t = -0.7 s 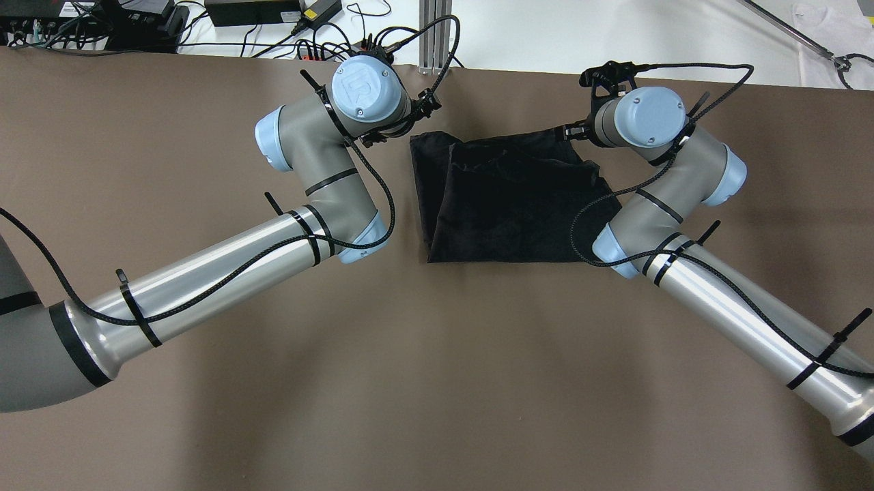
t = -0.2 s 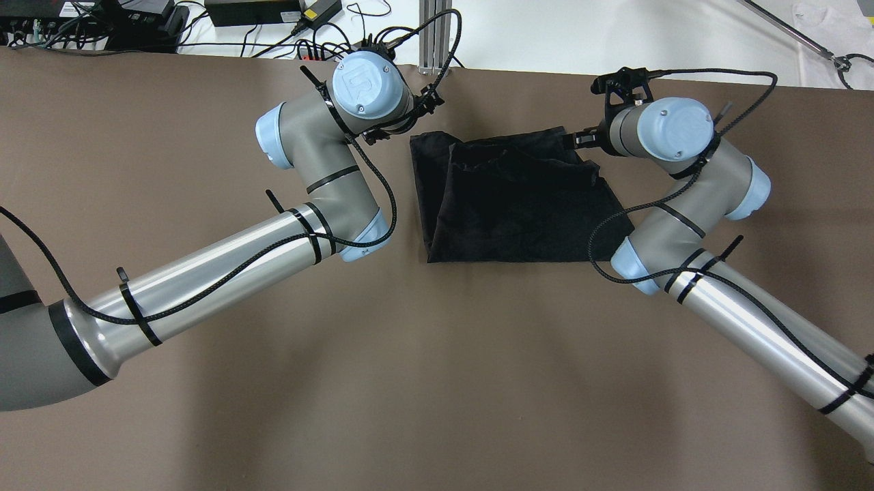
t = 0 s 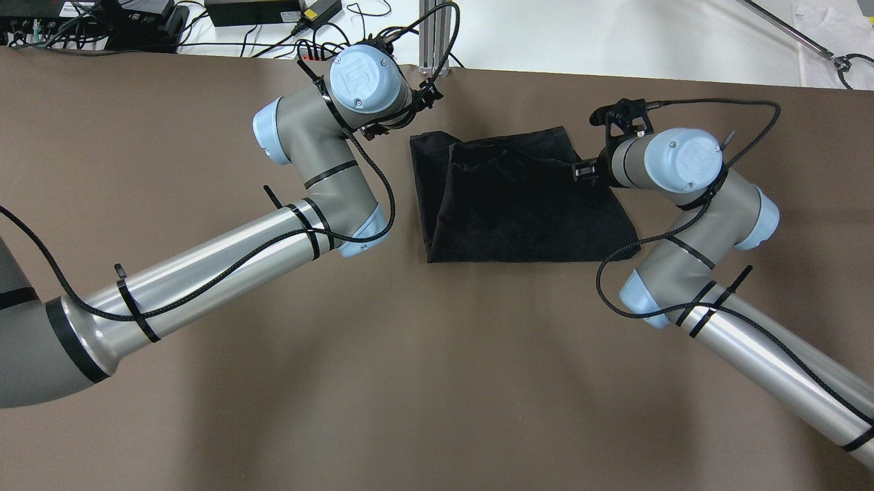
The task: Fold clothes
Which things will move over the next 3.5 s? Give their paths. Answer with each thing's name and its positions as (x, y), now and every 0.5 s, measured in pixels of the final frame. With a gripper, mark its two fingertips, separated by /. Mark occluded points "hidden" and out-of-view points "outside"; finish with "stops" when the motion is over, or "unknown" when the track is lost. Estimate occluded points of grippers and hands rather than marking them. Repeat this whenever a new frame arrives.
black folded garment: (516, 199) (515, 196) (511, 183) (507, 170) stops
robot's left gripper: (388, 129)/(428, 105) (390, 119)/(430, 95) (386, 116)/(427, 92) (379, 114)/(419, 90) (384, 118)/(423, 94) (426, 195)/(464, 169) (355, 115)/(401, 109) outside/(201, 27)
robot's right gripper: (571, 166)/(614, 157) (540, 226)/(582, 214) (525, 162)/(566, 150) (503, 127)/(545, 113) (484, 107)/(526, 98) (504, 69)/(549, 63) (609, 65)/(653, 44) (779, 82)/(826, 48)

